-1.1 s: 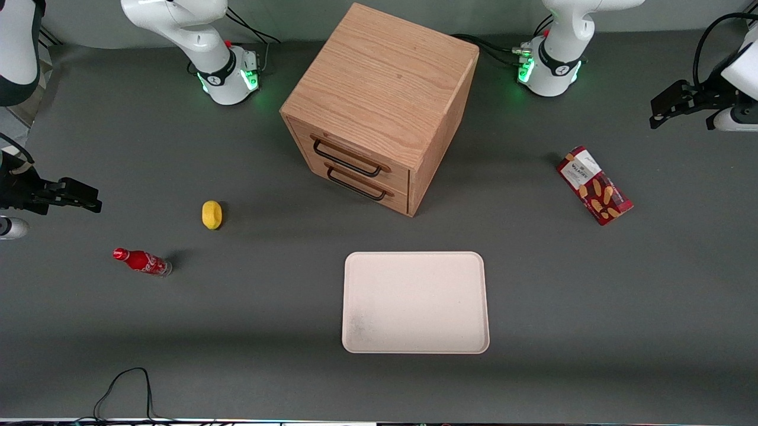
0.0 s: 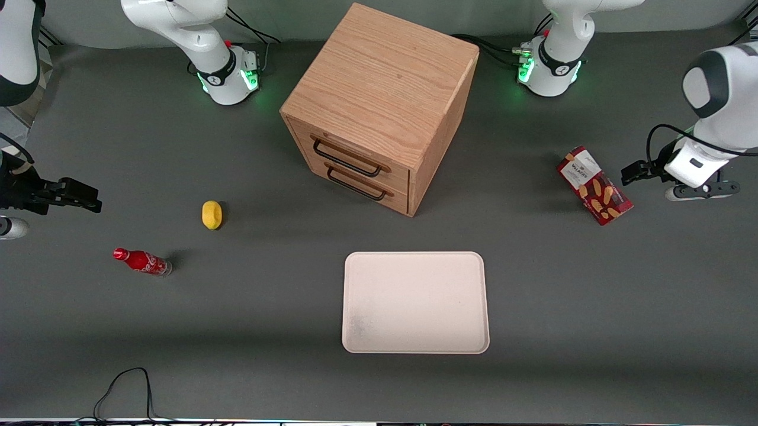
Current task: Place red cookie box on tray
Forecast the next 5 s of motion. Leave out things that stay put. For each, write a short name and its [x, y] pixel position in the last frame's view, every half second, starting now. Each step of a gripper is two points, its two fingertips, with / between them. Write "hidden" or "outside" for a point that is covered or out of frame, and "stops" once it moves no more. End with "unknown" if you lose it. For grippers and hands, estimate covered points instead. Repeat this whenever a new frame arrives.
red cookie box: [595, 186] [595, 186] [595, 185] [601, 186] [596, 205] [580, 235] [513, 261] [474, 284] [472, 287] stops
right gripper: [623, 181]/[622, 173] [606, 188]/[604, 180] [596, 192]/[594, 183] [601, 193]/[599, 185] [593, 211]/[591, 202] [573, 238]/[572, 229] [497, 263]/[497, 254] [455, 284]/[456, 277] [496, 264]/[497, 255] [541, 241]/[540, 231] [585, 219]/[584, 207]

